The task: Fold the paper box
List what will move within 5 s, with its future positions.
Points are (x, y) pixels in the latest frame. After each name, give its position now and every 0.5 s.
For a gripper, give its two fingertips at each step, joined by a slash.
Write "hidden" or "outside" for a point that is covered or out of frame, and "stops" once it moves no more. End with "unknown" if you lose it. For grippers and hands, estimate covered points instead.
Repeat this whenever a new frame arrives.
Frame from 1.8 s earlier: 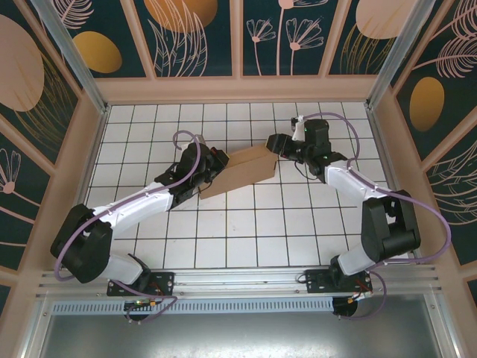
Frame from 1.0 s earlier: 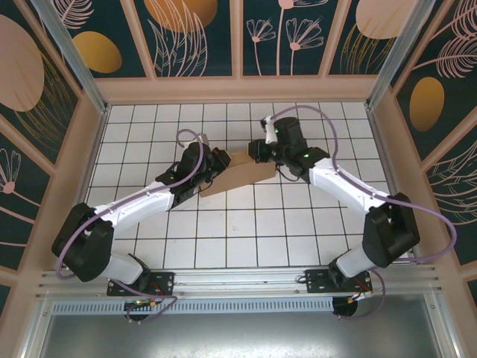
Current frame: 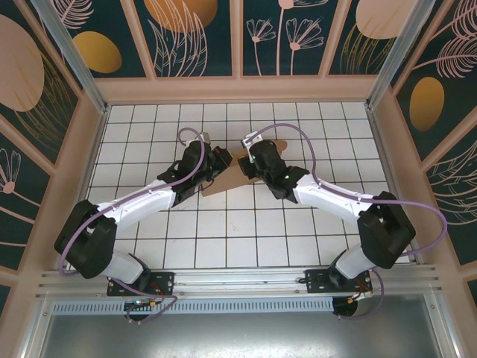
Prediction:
brown cardboard box: (238, 168) (236, 165) (234, 165) (233, 164) (232, 164) (231, 163) (231, 163) (229, 163) (227, 163) (236, 164) (236, 164)
robot's left gripper: (230, 156)/(230, 156) (227, 156)/(230, 154) (187, 165)/(196, 155) (181, 176)/(190, 165) (177, 173)/(185, 163) (175, 162)/(184, 152) (184, 165)/(193, 156) (185, 162)/(193, 153) (183, 154)/(191, 145) (183, 147)/(195, 139) (174, 136)/(189, 136)
robot's right gripper: (244, 158)/(255, 153) (241, 157)/(251, 153) (239, 155)/(249, 151) (238, 155)/(248, 151) (236, 155)/(246, 151) (236, 155)/(246, 151) (234, 154)/(244, 150) (233, 154)/(243, 150) (229, 159)/(239, 154) (239, 155)/(252, 150) (260, 153)/(275, 144)

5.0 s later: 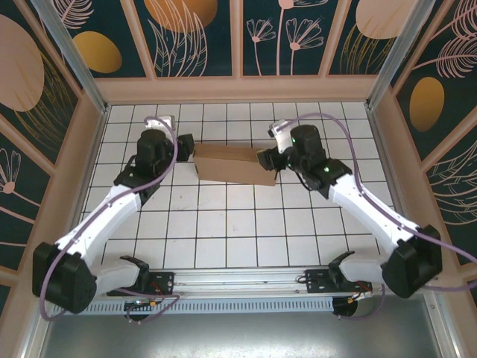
robot's left gripper: (174, 136)/(188, 135) (170, 128)/(184, 138) (178, 139)/(187, 153) (183, 141)/(189, 153) (185, 143)/(189, 149) (189, 144)/(189, 144) (188, 145)/(188, 145) (187, 145)/(188, 145) (187, 145)/(187, 146) (189, 147)/(189, 147) (193, 146)/(193, 146)
robot's right gripper: (260, 152)/(275, 143) (257, 156)/(268, 139) (286, 149)/(295, 133) (290, 148)/(298, 133) (290, 147)/(298, 134) (293, 147)/(300, 136) (288, 156)/(296, 142) (283, 159)/(288, 149) (282, 155)/(284, 151) (281, 150)/(281, 150) (280, 144)/(280, 143)

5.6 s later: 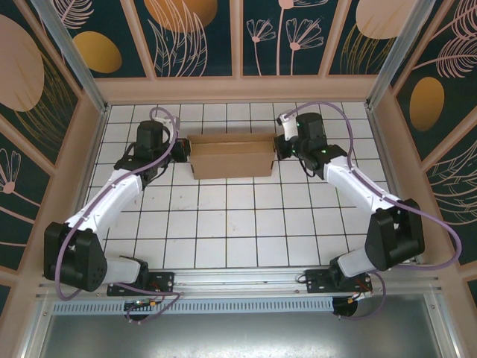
robot's left gripper: (188, 144)/(188, 144) (189, 146)/(189, 146) (190, 146)/(190, 146) (190, 146)/(190, 146) (189, 148)/(189, 147) (188, 148)/(188, 148) (188, 147)/(188, 147) (188, 147)/(188, 147) (187, 148)/(187, 148) (188, 149)/(189, 149) (188, 155)/(189, 155)

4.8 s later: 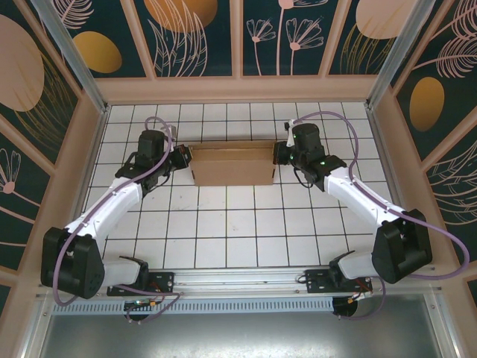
robot's left gripper: (188, 153)/(188, 153) (188, 157)/(189, 157) (188, 157)/(188, 157) (186, 156)/(186, 156) (190, 155)/(190, 155) (185, 161)/(194, 159) (187, 165)/(194, 163) (175, 158)/(185, 154) (180, 148)/(190, 142) (184, 154)/(190, 150) (187, 152)/(189, 150)
robot's right gripper: (277, 148)/(277, 148) (276, 154)/(277, 154) (274, 156)/(279, 155) (272, 149)/(282, 147) (248, 135)/(250, 135) (246, 148)/(247, 148) (245, 148)/(247, 148) (244, 147)/(246, 147) (241, 150)/(244, 150) (241, 149)/(243, 149) (233, 153)/(239, 152)

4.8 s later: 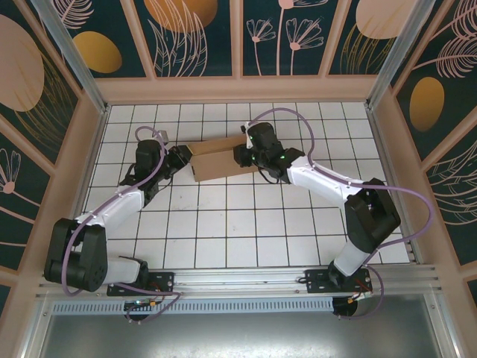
brown cardboard box: (230, 155) (230, 155) (230, 155) (230, 155) (230, 154) (231, 161) (232, 167) (233, 163) (235, 156) (237, 151) (238, 152)
robot's left gripper: (186, 153)/(189, 151) (187, 150)/(188, 149) (187, 148)/(188, 147) (187, 148)/(188, 147) (188, 148)/(188, 147) (189, 155)/(189, 155) (186, 205)/(192, 202) (183, 178)/(192, 173) (193, 159)/(197, 157) (188, 161)/(200, 155) (135, 125)/(163, 117)
robot's right gripper: (237, 152)/(241, 151) (267, 124)/(276, 125) (270, 131)/(280, 133) (269, 133)/(274, 134) (270, 134)/(272, 135) (273, 150)/(274, 150) (270, 179)/(276, 180) (271, 172)/(281, 174) (270, 159)/(276, 160) (272, 155)/(280, 157) (292, 117)/(317, 121)

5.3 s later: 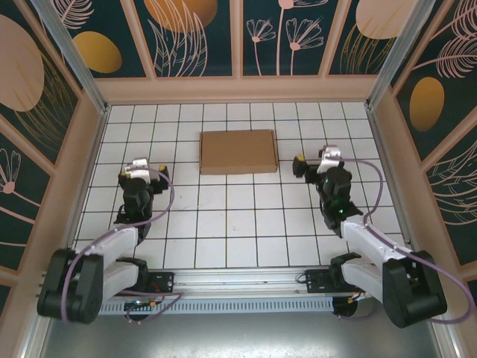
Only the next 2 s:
robot's right gripper: (301, 155)/(327, 154) (327, 168)/(353, 172) (321, 158)/(345, 160) stops

